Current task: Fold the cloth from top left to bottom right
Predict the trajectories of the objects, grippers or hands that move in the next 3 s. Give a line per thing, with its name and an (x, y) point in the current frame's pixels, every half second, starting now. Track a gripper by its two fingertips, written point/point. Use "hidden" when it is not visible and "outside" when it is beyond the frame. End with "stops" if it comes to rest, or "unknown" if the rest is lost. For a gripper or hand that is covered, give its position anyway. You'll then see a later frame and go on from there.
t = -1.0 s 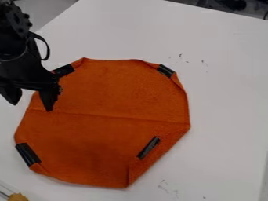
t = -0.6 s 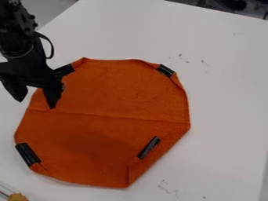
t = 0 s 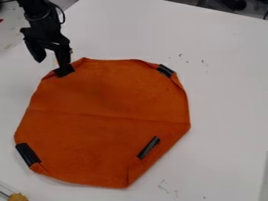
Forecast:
orange cloth: (103, 118) (101, 117) (95, 112) (88, 107) (81, 102) (89, 110) (93, 115)
black robot gripper: (40, 62)/(65, 70) (44, 63)/(67, 70) (43, 61)/(59, 66) (42, 59)/(52, 62) (41, 57)/(45, 58) (66, 92)/(70, 92) (82, 112)/(86, 113)

